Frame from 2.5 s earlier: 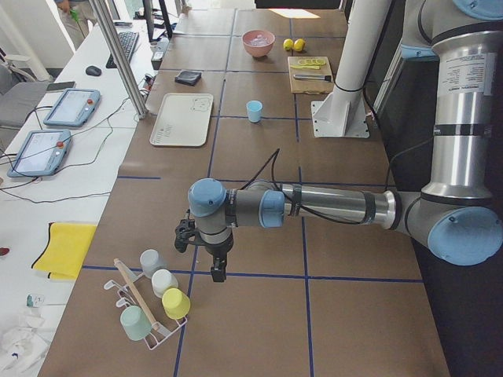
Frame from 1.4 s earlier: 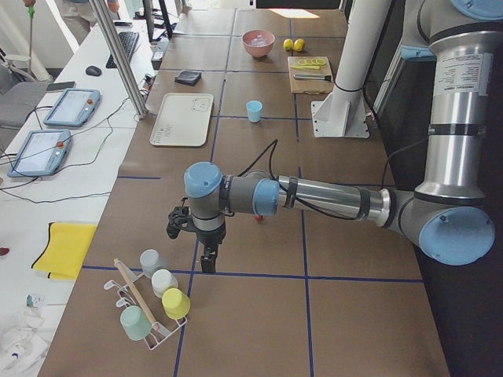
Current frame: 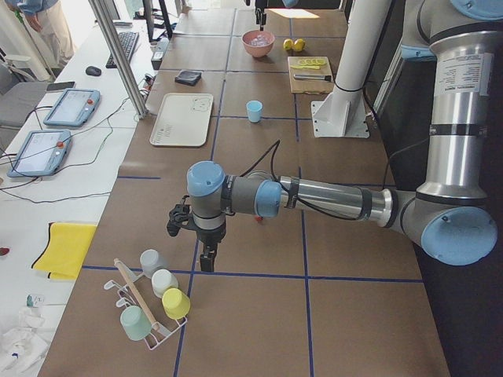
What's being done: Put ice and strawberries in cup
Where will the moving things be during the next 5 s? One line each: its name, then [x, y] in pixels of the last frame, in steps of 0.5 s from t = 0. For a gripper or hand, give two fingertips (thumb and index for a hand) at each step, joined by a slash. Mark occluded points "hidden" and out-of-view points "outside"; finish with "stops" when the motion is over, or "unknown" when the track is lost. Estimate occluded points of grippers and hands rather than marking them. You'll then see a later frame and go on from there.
clear ice cube: [262, 38] [262, 38] [262, 38] [262, 38] [262, 38] [262, 38] [262, 37] [262, 34] [255, 43] [249, 52] [249, 69]
hand on the left: [40, 28]/[38, 31] [29, 37]/[26, 39] [30, 41]/[27, 44] [33, 45]/[29, 48] outside outside outside [22, 24]/[20, 29] [27, 26]/[25, 30] [33, 27]/[30, 32] [35, 30]/[32, 34]
hand on the right: outside outside outside outside outside [35, 21]/[40, 24] [48, 18]/[52, 21] [67, 14]/[71, 16] [70, 13]/[74, 15] [73, 12]/[76, 14] [68, 11]/[71, 14]
robot's right gripper: [263, 31]/[259, 24] [265, 35]/[261, 29] [265, 37]/[261, 31] [264, 38]/[261, 33] [264, 39]/[261, 34] [264, 39]/[261, 35] [263, 38]/[262, 36] [263, 33]/[262, 31] [255, 27]/[254, 25] [246, 43]/[245, 42] [253, 69]/[253, 67]

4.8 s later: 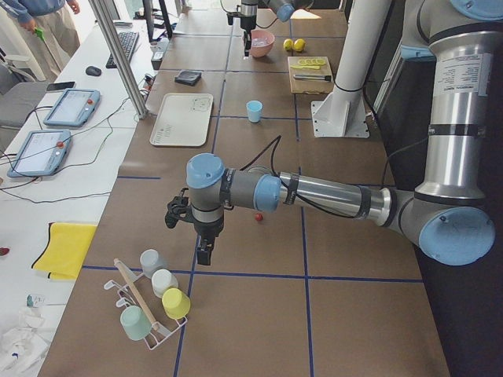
clear ice cube: [246, 57] [252, 82] [256, 99] [256, 102] [256, 105] hidden hidden hidden hidden hidden hidden
hand on the left: [35, 27]/[33, 32] [34, 32]/[31, 37] [33, 36]/[30, 40] [33, 37]/[30, 41] [33, 38]/[30, 41] [30, 39]/[27, 43] [26, 40]/[23, 44] [22, 41]/[19, 46] outside outside outside
hand on the right: [75, 11]/[78, 13] [60, 11]/[63, 14] [52, 12]/[55, 16] [56, 15]/[60, 18] [60, 17]/[65, 20] [58, 18]/[63, 21] [55, 19]/[59, 22] [51, 20]/[56, 24] [52, 22]/[56, 25] [53, 24]/[57, 27] [53, 26]/[57, 29]
robot's right gripper: [248, 56]/[247, 55] [257, 83]/[256, 81] [256, 101]/[256, 98] [257, 104]/[257, 101] [257, 106]/[257, 97] [257, 104]/[256, 94] [254, 77]/[252, 67] [252, 50]/[247, 41] [253, 35]/[247, 27] [255, 28]/[248, 21] [255, 29]/[249, 22]

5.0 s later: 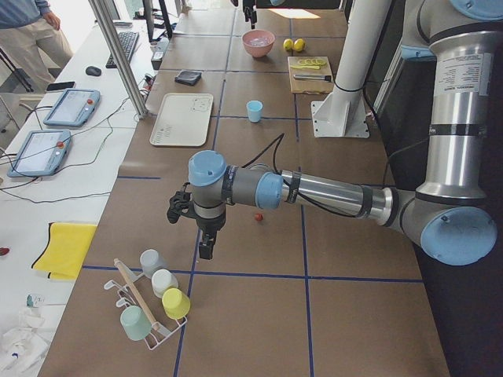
clear ice cube: [258, 43] [258, 43] [258, 43] [258, 43] [258, 43] [258, 42] [256, 34] [254, 35] [252, 48] [249, 61] [254, 79]
hand on the right: [53, 26]/[57, 29] [54, 25]/[58, 28] [55, 23]/[59, 28] [57, 22]/[60, 27] [57, 22]/[61, 27] [57, 22]/[61, 27] [56, 22]/[60, 27] [55, 21]/[59, 26] [53, 20]/[57, 25] [51, 19]/[56, 23] [53, 15]/[58, 19]
robot's right gripper: [254, 29]/[249, 23] [250, 38]/[247, 32] [257, 42]/[253, 36] [260, 43]/[256, 37] [260, 43]/[257, 39] [259, 42]/[258, 40] [260, 35]/[258, 33] [254, 24]/[253, 23] [246, 36]/[245, 34] [251, 61]/[251, 59] [257, 79]/[257, 77]

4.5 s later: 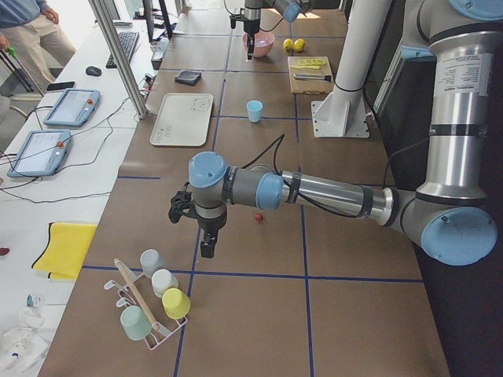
clear ice cube: [249, 60] [254, 78] [257, 92] [258, 102] hidden hidden hidden hidden hidden hidden hidden
hand on the right: [51, 19]/[56, 24] [53, 15]/[58, 19] outside outside outside outside outside outside [62, 5]/[65, 8] [65, 5]/[68, 7] [68, 5]/[71, 7]
robot's right gripper: [250, 60]/[250, 58] [257, 79]/[257, 77] [258, 93]/[258, 90] [259, 102]/[259, 99] [260, 104]/[260, 98] [258, 102]/[257, 92] [250, 83]/[249, 72] [249, 53]/[245, 44] [249, 27]/[243, 20] [253, 24]/[247, 17] [256, 35]/[252, 28]

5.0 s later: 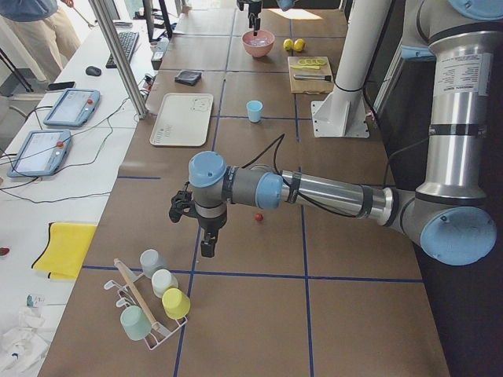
clear ice cube: [263, 44] [263, 44] [263, 44] [263, 44] [263, 44] [263, 44] [263, 44] [259, 39] [254, 34] [251, 37] [252, 59]
robot's right gripper: [256, 36]/[252, 29] [262, 41]/[258, 34] [264, 43]/[261, 36] [265, 44]/[262, 38] [266, 45]/[262, 39] [266, 45]/[263, 40] [265, 45]/[263, 42] [265, 41]/[264, 39] [259, 30]/[258, 28] [248, 33]/[247, 30] [249, 52]/[248, 50]

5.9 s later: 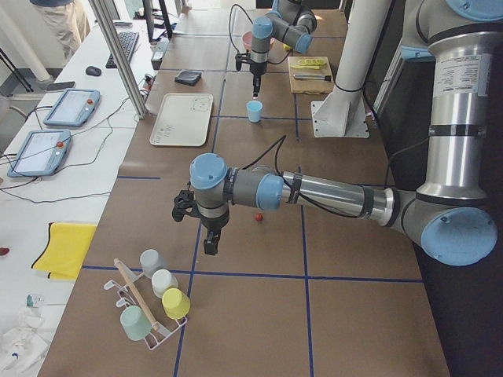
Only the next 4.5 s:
hand on the left: outside outside outside [69, 9]/[68, 13] [69, 13]/[66, 18] [55, 25]/[52, 29] [49, 30]/[46, 34] [56, 26]/[53, 30] [63, 22]/[60, 26] [68, 20]/[64, 24]
robot's left gripper: [214, 251]/[222, 225] [215, 251]/[222, 225] [213, 250]/[221, 224] [208, 244]/[217, 219] [209, 245]/[218, 220] [209, 244]/[218, 219] [210, 237]/[220, 213] [222, 237]/[231, 214] [238, 233]/[244, 211] [248, 224]/[252, 205]
robot's right gripper: [256, 96]/[256, 92] [257, 101]/[257, 95] [255, 100]/[255, 88] [236, 79]/[236, 68] [223, 40]/[220, 33] [236, 6]/outside outside outside stops

